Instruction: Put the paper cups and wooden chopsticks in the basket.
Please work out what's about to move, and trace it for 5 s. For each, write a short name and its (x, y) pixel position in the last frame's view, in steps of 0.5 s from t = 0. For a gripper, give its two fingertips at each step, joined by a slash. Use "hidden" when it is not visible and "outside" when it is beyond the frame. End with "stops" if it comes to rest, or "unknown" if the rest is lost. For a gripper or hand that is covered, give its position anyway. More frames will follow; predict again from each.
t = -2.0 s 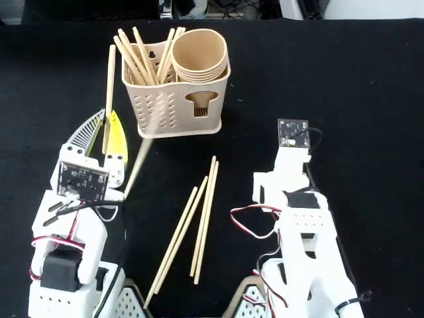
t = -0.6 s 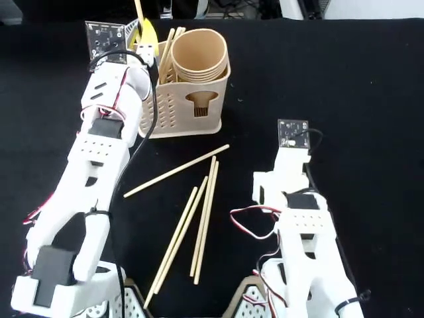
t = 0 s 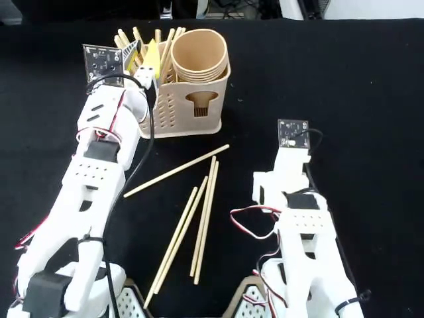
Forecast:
wooden chopstick: (171, 247) (171, 247) (171, 247) (171, 247) (171, 247) (170, 246) (170, 243) (171, 240) (174, 240) (175, 239) (175, 236)
left gripper: (139, 40)/(153, 39) (149, 116)/(165, 116) (170, 192)/(185, 196) (176, 221)/(191, 226) (175, 230)/(190, 235) (173, 234)/(188, 240) (170, 234)/(185, 242) (168, 233)/(183, 242) (170, 232)/(184, 241) (173, 231)/(183, 238) (176, 229)/(182, 234)

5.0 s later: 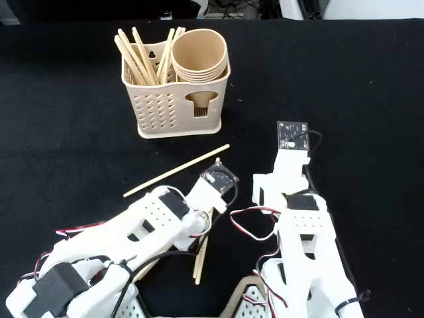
wooden chopstick: (175, 236) (180, 199) (158, 140) (120, 65) (154, 34) (156, 55) (157, 75) (157, 79) stops
wooden chopstick: (178, 232) (182, 198) (160, 140) (122, 65) (156, 34) (160, 54) (164, 74) (165, 77) stops
left gripper: (176, 229)/(182, 234) (176, 197)/(183, 203) (153, 138)/(162, 143) (115, 60)/(126, 62) (148, 11)/(158, 12) (134, 32)/(150, 34) (121, 52)/(142, 56) (106, 129)/(124, 131) (93, 201)/(110, 202) (96, 200)/(114, 201) (97, 200)/(115, 200)
right gripper: (282, 182)/(291, 182) (282, 182)/(291, 182) (282, 182)/(291, 182) (282, 182)/(291, 182) (279, 182)/(288, 182) (279, 182)/(288, 182) (278, 182)/(288, 182) (257, 180)/(269, 178) (226, 179)/(241, 175) (207, 186)/(224, 183) (205, 190)/(222, 187)

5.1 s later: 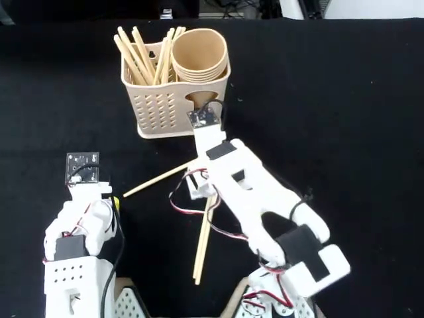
wooden chopstick: (206, 217) (207, 218) (220, 216) (240, 212) (260, 209) (261, 209) (261, 210) (262, 209) (265, 203) (268, 198) (248, 163)
wooden chopstick: (209, 223) (211, 224) (226, 221) (250, 215) (274, 210) (275, 210) (272, 212) (269, 212) (271, 207) (273, 201) (252, 166)
right gripper: (205, 191)/(222, 187) (208, 192)/(220, 190) (219, 192)/(230, 190) (234, 191)/(247, 188) (250, 190)/(264, 185) (250, 198)/(268, 189) (251, 205)/(266, 196) (255, 204)/(263, 198) (258, 200)/(267, 193) (262, 195)/(271, 189) (241, 158)/(252, 152)

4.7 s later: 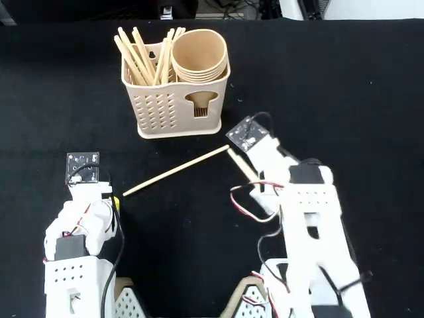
wooden chopstick: (270, 196) (233, 141) (196, 85) (160, 30) (143, 35) (137, 49) (137, 69) (138, 84) stops
wooden chopstick: (274, 199) (237, 144) (200, 88) (162, 32) (146, 37) (139, 50) (140, 67) (140, 81) stops
left gripper: (97, 200)/(115, 200) (97, 200)/(115, 200) (97, 200)/(115, 200) (97, 200)/(115, 200) (97, 200)/(115, 200) (97, 200)/(115, 200) (97, 200)/(115, 200) (94, 200)/(112, 200) (80, 202)/(97, 199) (53, 205)/(67, 197) (53, 205)/(69, 196)
right gripper: (263, 193)/(272, 187) (226, 135)/(238, 129) (190, 76)/(204, 70) (153, 17)/(170, 12) (135, 27)/(148, 22) (141, 65)/(152, 57) (164, 122)/(171, 110) (181, 169)/(186, 153) (178, 175)/(181, 159) (177, 177)/(179, 162) (175, 175)/(177, 165)

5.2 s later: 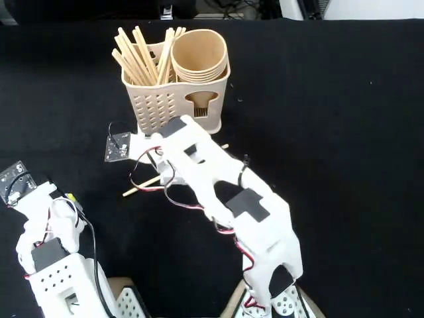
wooden chopstick: (176, 170) (171, 168) (148, 105) (125, 39) (134, 49) (152, 68) stops
left gripper: (53, 205)/(70, 195) (53, 205)/(70, 195) (53, 205)/(70, 195) (53, 205)/(70, 195) (53, 205)/(70, 195) (52, 205)/(69, 195) (49, 201)/(64, 193) (68, 205)/(80, 202) (75, 208)/(85, 205) (78, 206)/(89, 203) (81, 203)/(94, 201)
right gripper: (174, 174)/(176, 167) (169, 171)/(170, 165) (141, 104)/(147, 98) (110, 29)/(119, 23) (111, 14)/(124, 5) (142, 33)/(160, 19) (232, 107)/(239, 102) (250, 158)/(256, 156) (258, 181)/(265, 179) (263, 185)/(270, 184) (268, 190)/(275, 189)

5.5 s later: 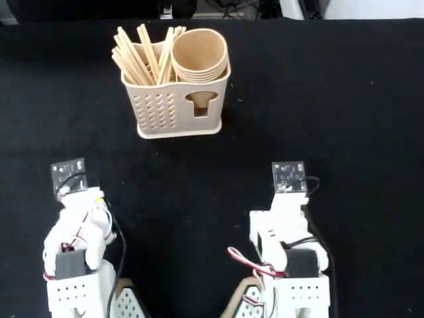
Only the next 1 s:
left gripper: (84, 201)/(99, 198) (87, 207)/(97, 205) (89, 212)/(96, 211)

